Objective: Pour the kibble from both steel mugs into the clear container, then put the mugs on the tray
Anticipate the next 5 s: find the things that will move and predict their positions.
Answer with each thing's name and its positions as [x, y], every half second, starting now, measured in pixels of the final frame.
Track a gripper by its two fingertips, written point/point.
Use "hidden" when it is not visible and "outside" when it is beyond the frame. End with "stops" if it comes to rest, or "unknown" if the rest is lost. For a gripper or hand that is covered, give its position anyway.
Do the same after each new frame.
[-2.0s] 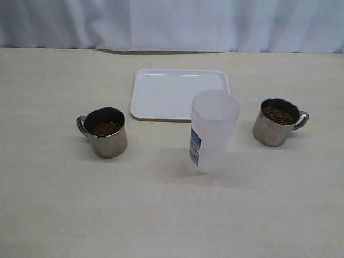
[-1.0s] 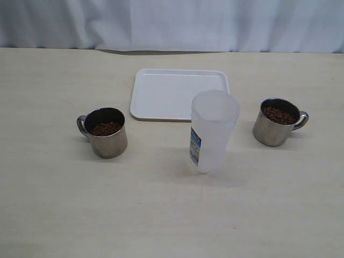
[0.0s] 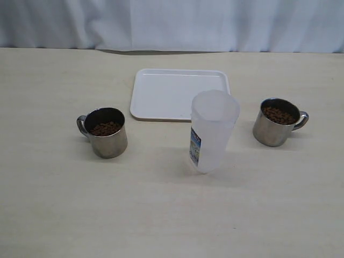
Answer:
steel mug: [105, 132] [105, 132] [105, 132] [105, 132] [105, 132] [105, 132] [105, 132] [105, 132] [104, 130] [101, 127] [98, 124]
robot's left gripper: outside outside outside [44, 158]/[44, 158] [72, 140]/[72, 140] [92, 148]/[92, 148] [88, 140]/[102, 149] [93, 135]/[114, 149] [92, 124]/[115, 136] [95, 118]/[117, 130] [92, 119]/[114, 132]

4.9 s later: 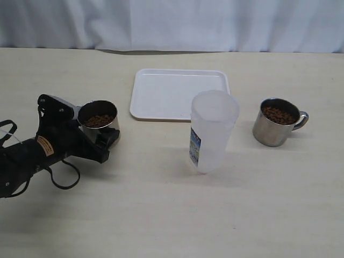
steel mug: [99, 125] [96, 123] [92, 122] [91, 121] [91, 121] [92, 120] [94, 118] [94, 110] [86, 81] [111, 67] [143, 56]
robot's left gripper: [92, 117]/[114, 130] [92, 117]/[114, 130] [84, 118]/[108, 129] [86, 117]/[109, 131] [86, 117]/[109, 131] [87, 116]/[111, 127] [91, 108]/[114, 117] [93, 108]/[114, 117] [85, 79]/[108, 93] [70, 13]/[100, 36] [140, 17]/[164, 46]

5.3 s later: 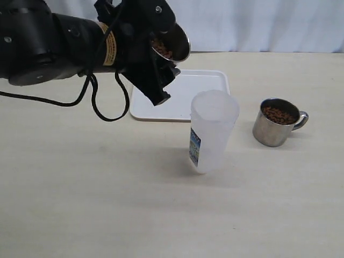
steel mug: [163, 49] [180, 59] [190, 68] [195, 69] [196, 69] [197, 67] [200, 64] [203, 61] [205, 59] [206, 57] [205, 61]
robot's left gripper: [157, 36]/[175, 67] [175, 39]/[189, 75] [188, 47]/[198, 81] [191, 52]/[195, 88] [192, 49]/[194, 85] [198, 55]/[196, 91] [198, 49]/[194, 85] [205, 47]/[199, 83] [209, 43]/[200, 79] [211, 40]/[201, 77] [211, 48]/[201, 83]

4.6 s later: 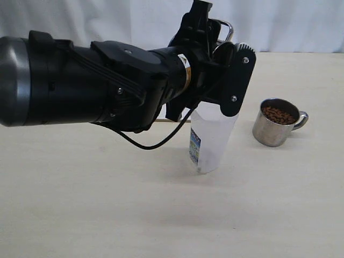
robot's left gripper: [211, 40]/[201, 76] [211, 51]/[200, 85] [215, 46]/[203, 80] [214, 45]/[200, 78] [215, 45]/[199, 78] [215, 46]/[199, 78] [216, 46]/[198, 77] [216, 44]/[197, 75] [218, 44]/[198, 73] [224, 46]/[202, 76] [225, 46]/[202, 75]

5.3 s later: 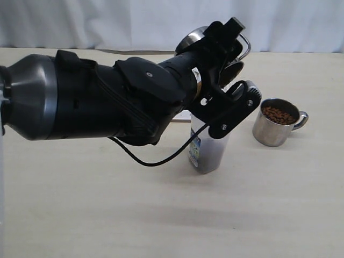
steel mug: [211, 56] [213, 56] [213, 56] [213, 56] [213, 56] [213, 56] [213, 56] [214, 53] [216, 53] [220, 56] [223, 60]
robot's left gripper: [226, 46]/[202, 74] [228, 46]/[202, 73] [230, 47]/[204, 73] [230, 47]/[204, 73] [230, 47]/[204, 73] [231, 48]/[204, 73] [231, 48]/[204, 73] [232, 47]/[201, 69] [241, 47]/[206, 65] [242, 48]/[206, 62] [246, 50]/[209, 64]

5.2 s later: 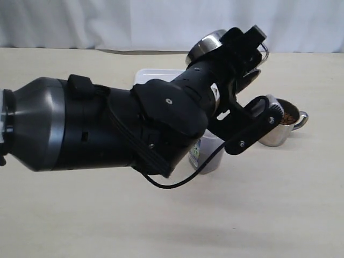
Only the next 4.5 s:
steel mug: [224, 61] [204, 59] [183, 57] [188, 59] [196, 63] [150, 71] [103, 79] [85, 92] [80, 111] [84, 125]
robot's left gripper: [241, 51]/[213, 78] [210, 27]/[210, 67] [191, 43]/[187, 81] [198, 41]/[178, 73] [227, 56]/[193, 75] [197, 48]/[186, 84] [117, 67]/[135, 95] [66, 72]/[91, 86] [81, 108]/[102, 119] [80, 121]/[100, 133]

